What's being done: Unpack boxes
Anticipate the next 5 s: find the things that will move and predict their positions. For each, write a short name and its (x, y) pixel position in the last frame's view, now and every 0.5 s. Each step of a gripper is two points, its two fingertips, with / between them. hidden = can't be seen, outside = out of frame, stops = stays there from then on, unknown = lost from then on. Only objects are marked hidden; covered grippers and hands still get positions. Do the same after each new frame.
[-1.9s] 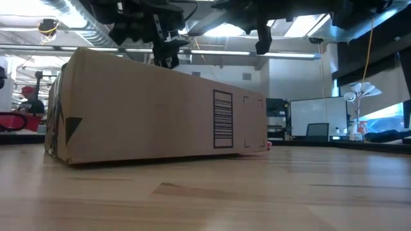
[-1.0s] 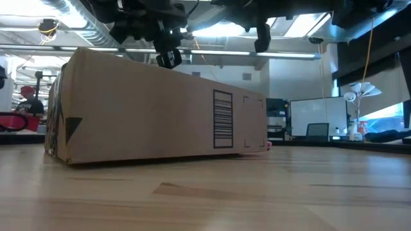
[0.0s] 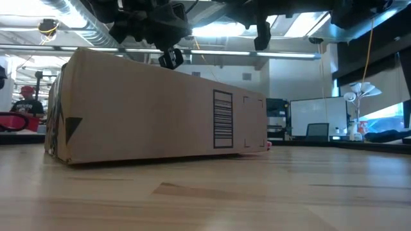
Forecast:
brown cardboard box with barcode: (151, 109) (151, 109) (151, 109) (148, 110) (143, 110) (147, 109) (142, 110) (129, 109) (116, 109) (108, 109) (105, 110)
gray utility knife: (214, 12) (216, 12) (216, 16) (217, 24) (222, 47) (227, 63) (226, 70) (221, 76) (217, 82) (217, 83) (219, 81)
left gripper: (161, 36)/(171, 36) (149, 57)/(158, 57) (130, 71)/(139, 71) (115, 77)/(124, 77) (108, 75)/(117, 75) (113, 75)/(122, 75) (113, 77)/(122, 77) (106, 79)/(115, 79) (99, 81)/(108, 81) stops
right gripper: (211, 0)/(222, 15) (213, 0)/(224, 15) (214, 4)/(225, 19) (215, 12)/(225, 25) (219, 37)/(229, 48) (223, 54)/(233, 64) (222, 63)/(231, 72) (217, 70)/(226, 79) (213, 77)/(220, 86) (211, 79)/(220, 87) (212, 76)/(222, 84)

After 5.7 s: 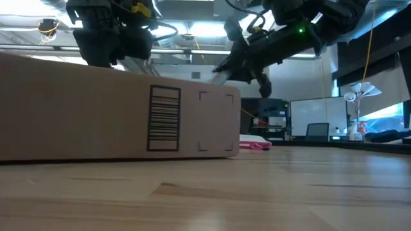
brown cardboard box with barcode: (100, 110) (97, 110) (96, 110) (95, 110) (95, 110) (92, 110) (88, 110) (84, 109) (82, 108) (80, 108) (76, 108)
gray utility knife: (222, 77) (221, 76) (232, 82) (246, 88) (225, 91) (222, 91) (216, 90) (210, 88) stops
left gripper: (100, 85)/(109, 85) (97, 85)/(106, 85) (97, 85)/(106, 85) (97, 85)/(106, 85) (97, 85)/(106, 85) (93, 84)/(102, 84) (111, 86)/(120, 86) (130, 88)/(138, 88) (136, 89)/(145, 89) stops
right gripper: (212, 72)/(225, 80) (212, 70)/(224, 78) (224, 76)/(234, 85) (240, 83)/(246, 93) (220, 85)/(227, 96) (218, 85)/(224, 96) (211, 83)/(218, 95) (205, 81)/(212, 93) (205, 81)/(211, 93) (208, 81)/(214, 93) (208, 81)/(213, 93)

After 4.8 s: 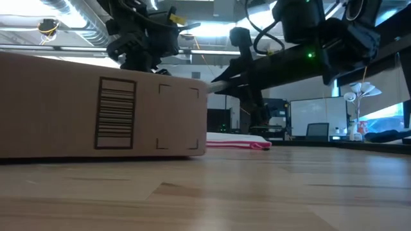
brown cardboard box with barcode: (80, 108) (70, 108) (71, 108) (85, 113) (85, 113) (77, 113) (70, 113) (67, 113) (71, 112) (74, 112) (76, 107)
gray utility knife: (217, 87) (207, 87) (205, 88) (208, 92) (199, 89) (197, 88) (196, 86) (195, 86) (195, 86) (195, 80) (220, 62)
left gripper: (133, 89)/(142, 89) (135, 90)/(144, 90) (137, 92)/(146, 92) (166, 98)/(174, 98) (155, 100)/(162, 100) (154, 99)/(162, 99) (154, 99)/(161, 99) (143, 98)/(151, 98) (117, 96)/(125, 96) (84, 94)/(93, 94) (62, 85)/(72, 85)
right gripper: (211, 81)/(215, 93) (204, 80)/(209, 92) (200, 81)/(205, 93) (201, 88)/(209, 96) (194, 83)/(203, 92) (194, 81)/(202, 91) (193, 79)/(201, 89) (193, 78)/(201, 89) (191, 79)/(201, 90) (192, 71)/(203, 82) (217, 52)/(227, 65)

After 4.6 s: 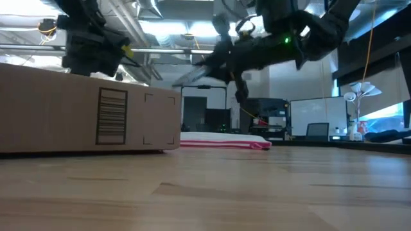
brown cardboard box with barcode: (74, 112) (77, 105) (94, 95) (99, 89) (100, 89) (100, 89) (116, 91) (132, 101) (135, 103) stops
gray utility knife: (194, 75) (229, 57) (259, 45) (280, 18) hidden hidden (360, 27) (311, 36) (293, 25) (281, 10) (268, 37)
left gripper: (73, 92)/(82, 92) (58, 82)/(69, 82) (69, 61)/(82, 61) (75, 50)/(89, 50) (76, 49)/(90, 49) (76, 49)/(90, 49) outside outside outside outside outside
right gripper: (193, 65)/(204, 76) (226, 48)/(235, 60) (247, 37)/(260, 53) (274, 7)/(286, 26) outside outside (328, 13)/(371, 3) (281, 27)/(336, 37) (274, 16)/(313, 29) (274, 2)/(292, 15) (269, 27)/(279, 43)

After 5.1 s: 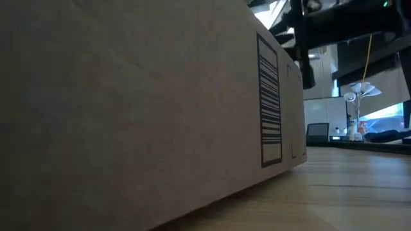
brown cardboard box with barcode: (137, 103) (138, 103) (138, 103) (144, 105) (153, 106) (161, 107) (162, 108) (177, 108) (177, 107) stops
gray utility knife: (266, 40) (244, 51) (243, 62) (245, 62) (255, 62) (267, 63) (270, 64) (292, 56) (291, 56) (286, 59) (281, 62)
right gripper: (268, 31)/(277, 47) (244, 42)/(252, 58) (242, 53)/(250, 68) (244, 53)/(252, 68) (254, 53)/(262, 69) (266, 54)/(274, 70) (269, 55)/(277, 71) (292, 47)/(299, 64) (290, 47)/(298, 64) (286, 49)/(293, 66) (281, 52)/(288, 69)

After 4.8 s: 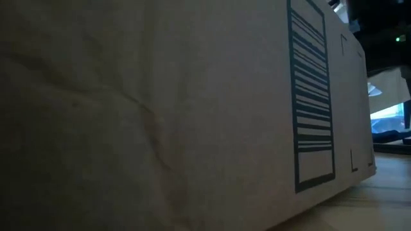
brown cardboard box with barcode: (180, 107) (180, 107) (194, 109) (198, 111) (197, 112) (197, 113) (197, 113) (198, 114) (199, 115) (201, 115) (202, 116)

